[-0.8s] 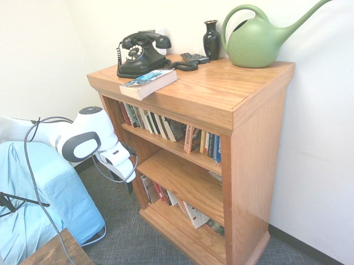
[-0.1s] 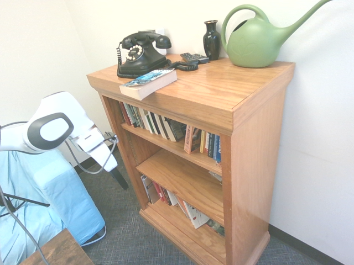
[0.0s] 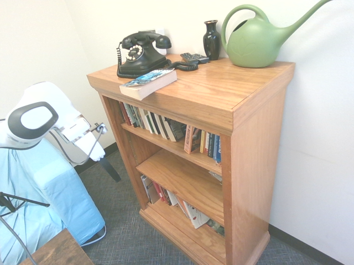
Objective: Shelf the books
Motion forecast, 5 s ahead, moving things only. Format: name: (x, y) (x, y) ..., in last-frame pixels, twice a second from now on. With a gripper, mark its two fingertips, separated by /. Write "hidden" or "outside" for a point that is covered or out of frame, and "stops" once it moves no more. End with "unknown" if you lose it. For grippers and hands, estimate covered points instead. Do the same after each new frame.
blue paperback book: (148, 83) (148, 83) (148, 83) (148, 83) (148, 83) (148, 83) (148, 83) (146, 83) (136, 80) (131, 98) (131, 146)
gripper: (121, 181)/(116, 176) (109, 129)/(113, 139) (105, 101)/(116, 120) (117, 88)/(129, 109) (125, 85)/(136, 105) (133, 79)/(144, 99) (135, 79)/(145, 99) (139, 81)/(146, 96) (140, 87)/(143, 94) (115, 97)/(117, 101) (121, 156)/(121, 156)

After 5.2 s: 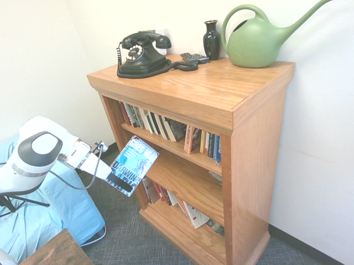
blue paperback book: (131, 166) (147, 168) (149, 159) (153, 151) (163, 147) (168, 137) (171, 135) stops
gripper: (128, 184)/(127, 184) (147, 191)/(145, 190) (146, 177)/(143, 176) (154, 173)/(151, 172) (163, 165)/(160, 164) (169, 153)/(166, 153) (174, 149)/(172, 149) (174, 148)/(171, 148) (175, 147)/(172, 147) (177, 147)/(172, 147) (167, 160)/(156, 159)

